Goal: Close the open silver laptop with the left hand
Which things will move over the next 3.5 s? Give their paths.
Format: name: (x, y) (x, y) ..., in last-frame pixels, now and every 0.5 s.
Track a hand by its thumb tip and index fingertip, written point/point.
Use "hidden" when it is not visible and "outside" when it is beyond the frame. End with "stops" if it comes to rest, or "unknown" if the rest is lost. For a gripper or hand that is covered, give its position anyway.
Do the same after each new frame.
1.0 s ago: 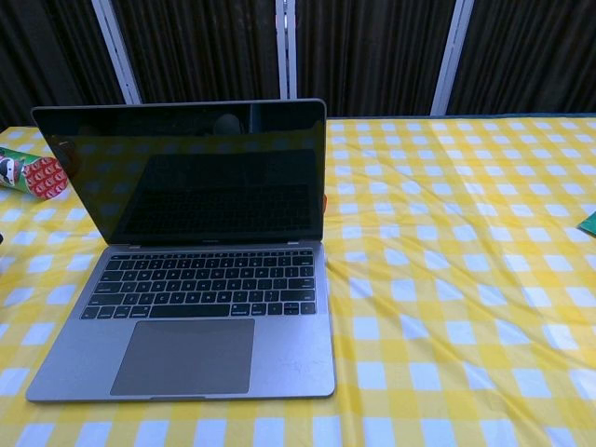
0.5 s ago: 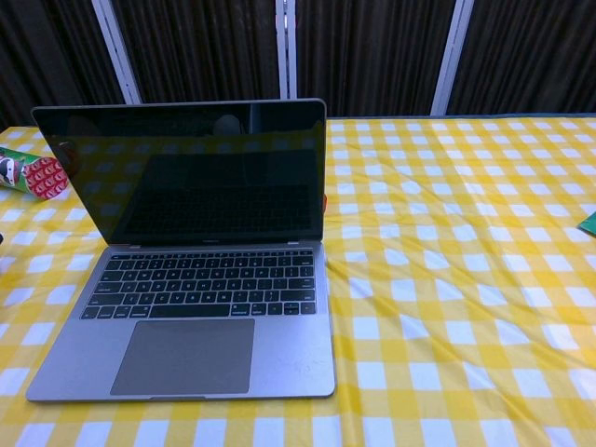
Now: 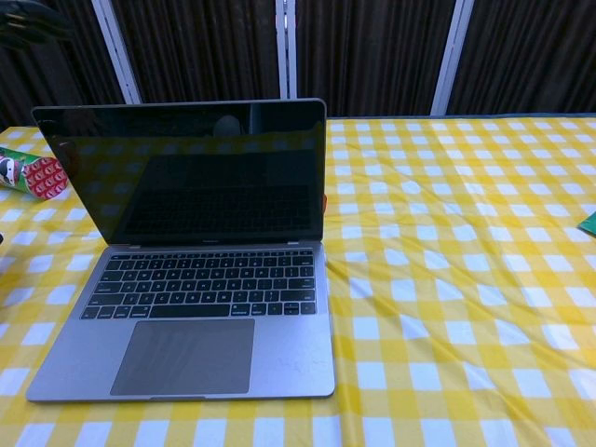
silver laptop: (192, 250) (192, 250) (189, 272) (187, 323) stops
left robot hand: (11, 43)/(71, 34) (95, 88)/(172, 97) (75, 115)/(156, 143) (63, 202)/(150, 243) (100, 274)/(177, 307) (125, 305)/(198, 331) (68, 186)/(117, 197) (0, 54)/(28, 52)

